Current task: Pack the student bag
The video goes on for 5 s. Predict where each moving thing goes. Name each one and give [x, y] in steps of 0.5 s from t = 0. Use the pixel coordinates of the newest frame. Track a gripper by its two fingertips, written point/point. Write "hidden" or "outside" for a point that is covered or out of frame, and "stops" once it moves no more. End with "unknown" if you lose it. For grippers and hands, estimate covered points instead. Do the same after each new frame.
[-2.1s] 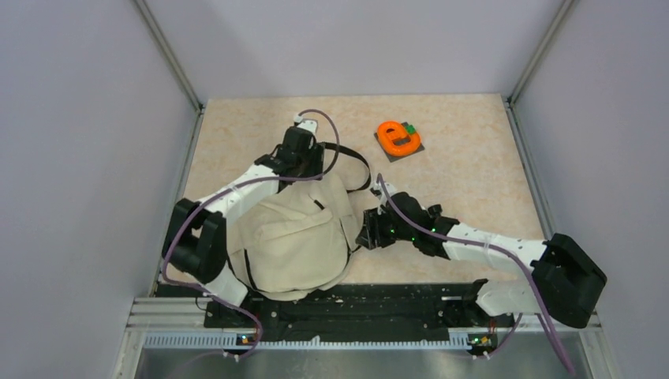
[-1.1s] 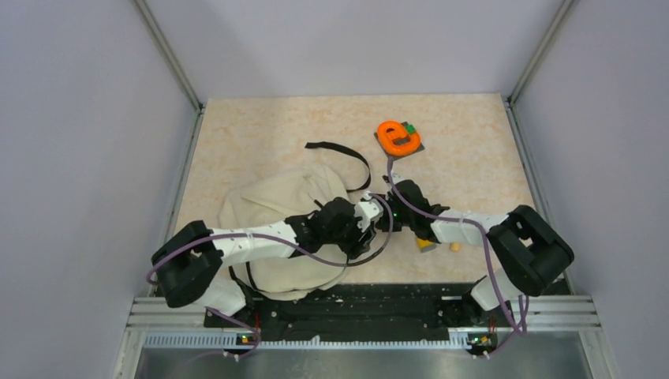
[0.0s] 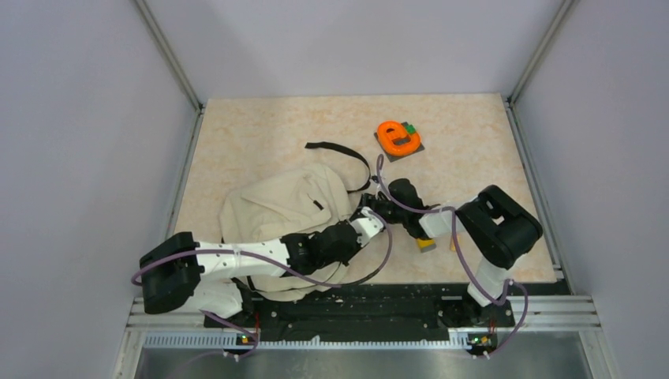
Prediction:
cream fabric backpack: [290, 230] [293, 227] [296, 224] [296, 224] [296, 224] [297, 223] [300, 221] [303, 219] [306, 218] [312, 213] [313, 210]
robot's left gripper: [357, 242]/[357, 242] [354, 246]/[354, 246] [355, 251]/[355, 251] [350, 249]/[350, 249] [354, 243]/[354, 243] [354, 244]/[354, 244] [356, 247]/[356, 247] [355, 249]/[355, 249] [352, 251]/[352, 251] [345, 252]/[345, 252] [346, 248]/[346, 248]
robot's right gripper: [344, 226]/[354, 227] [350, 219]/[350, 219] [355, 200]/[355, 200] [355, 193]/[357, 193] [373, 194]/[387, 197] [361, 222]/[373, 228] [346, 227]/[354, 231] [360, 212]/[361, 212] [372, 204]/[372, 204] [373, 185]/[374, 185] [375, 165]/[393, 166]

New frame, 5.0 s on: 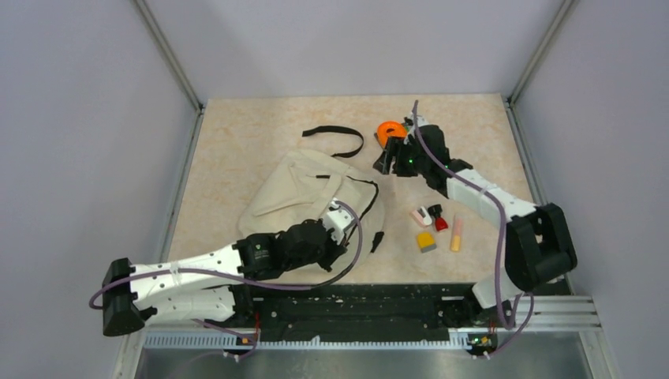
cream fabric backpack: [313, 210] [313, 210] [313, 210] [320, 209] [326, 207] [332, 204] stops
robot's left gripper: [345, 249]/[345, 249] [352, 247]/[352, 247] [353, 246]/[353, 246] [353, 243]/[353, 243] [355, 236]/[355, 236] [346, 229]/[346, 229] [339, 231]/[339, 231] [331, 238]/[344, 245] [323, 205]/[345, 210] [302, 212]/[326, 213] [305, 213]/[305, 213]
robot's right gripper: [374, 166]/[391, 166] [360, 222]/[379, 224] [350, 232]/[357, 232] [366, 217]/[367, 217] [382, 202]/[383, 201] [389, 187]/[390, 187] [391, 177]/[392, 177] [395, 166]/[407, 167] [397, 181]/[421, 184] [367, 221]/[389, 224] [376, 216]/[382, 216]

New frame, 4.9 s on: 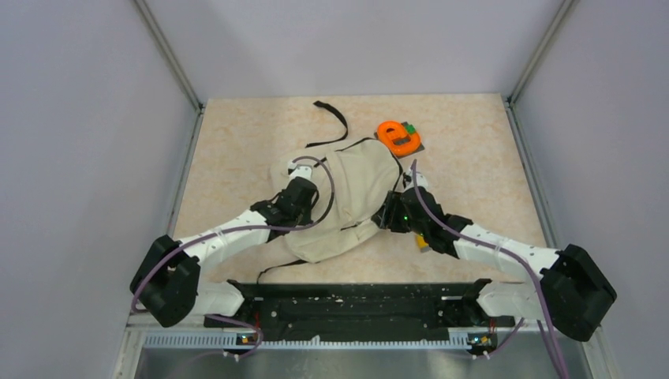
robot's left gripper: [303, 214]/[306, 214] [319, 220]/[319, 220] [354, 222]/[362, 226] [318, 210]/[338, 213] [269, 207]/[289, 200] [261, 213]/[278, 202] [261, 215]/[277, 203] [266, 215]/[280, 205] [279, 210]/[289, 204] [288, 206]/[288, 206] [288, 206]/[288, 206]
robot's right gripper: [373, 217]/[385, 218] [377, 187]/[377, 187] [353, 160]/[360, 159] [361, 149]/[382, 145] [328, 195]/[347, 187] [291, 222]/[304, 213] [294, 215]/[301, 209] [297, 212]/[297, 211] [298, 214]/[299, 214] [299, 214]/[299, 214] [317, 202]/[317, 202]

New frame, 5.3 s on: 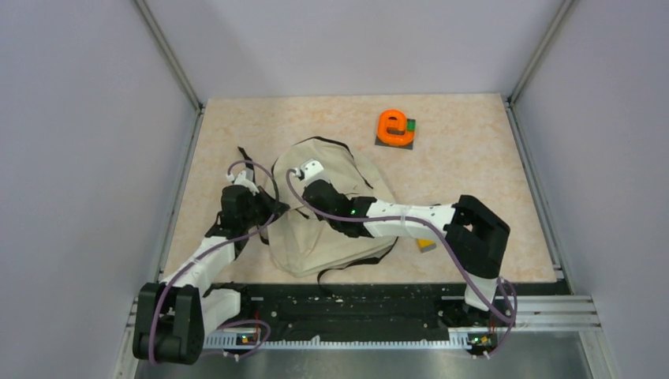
cream fabric backpack: [329, 206] [329, 206] [329, 207] [327, 210] [325, 214] [324, 216] [325, 217] [324, 218] [323, 218] [319, 217] [317, 209]
robot's left gripper: [287, 206]/[287, 206] [286, 207]/[286, 207] [285, 207]/[285, 207] [282, 210]/[282, 210] [279, 215]/[279, 215] [285, 221]/[285, 221] [288, 232]/[296, 229] [286, 213]/[304, 211] [293, 207]/[313, 207] [298, 204]/[298, 204] [298, 209]/[298, 209]
robot's right gripper: [318, 200]/[318, 200] [297, 218]/[304, 211] [301, 207]/[301, 207] [318, 199]/[319, 199] [353, 189]/[354, 189] [355, 175]/[356, 175] [334, 162]/[342, 158] [351, 166]/[376, 158] [361, 217]/[384, 215] [366, 216]/[368, 216] [360, 171]/[365, 170]

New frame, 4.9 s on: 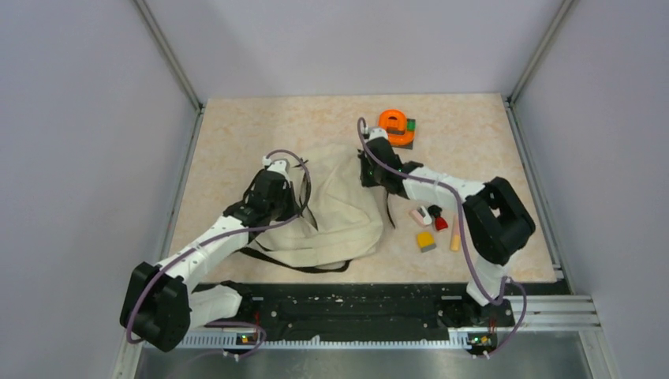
robot's left gripper: [298, 209]/[298, 209] [300, 209]/[300, 209] [298, 210]/[298, 210] [296, 211]/[296, 211] [300, 209]/[300, 209] [293, 211]/[300, 208] [278, 207]/[296, 202] [285, 208]/[305, 203] [293, 204]/[306, 201] stops
robot's right gripper: [362, 177]/[364, 176] [320, 191]/[336, 183] [307, 212]/[317, 205] [320, 200]/[321, 199] [337, 180]/[337, 180] [323, 184]/[341, 177] [326, 189]/[352, 177] [402, 210]/[431, 211] [413, 231]/[442, 234] [417, 241]/[433, 242] [396, 224]/[410, 222]

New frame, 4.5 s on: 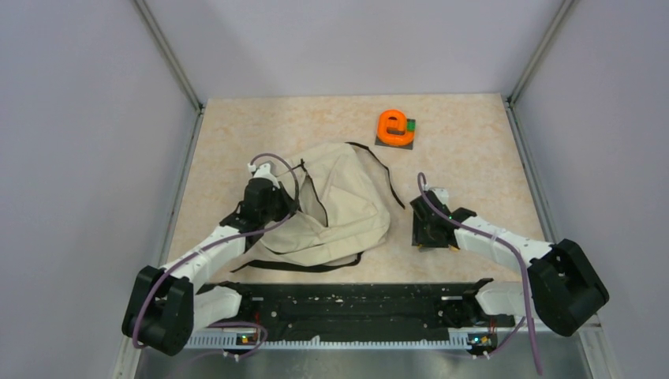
yellow and grey block: [425, 242] hidden [306, 209] hidden hidden hidden hidden [326, 206] stops
robot's right gripper: [418, 241]/[432, 242] [393, 220]/[406, 219] [303, 214]/[313, 205] [299, 219]/[310, 211] [321, 210]/[332, 202] [321, 208]/[340, 196] [312, 212]/[331, 199] [318, 206]/[337, 192] [421, 192]/[443, 195] [463, 215]/[478, 226] [456, 224]/[471, 233]

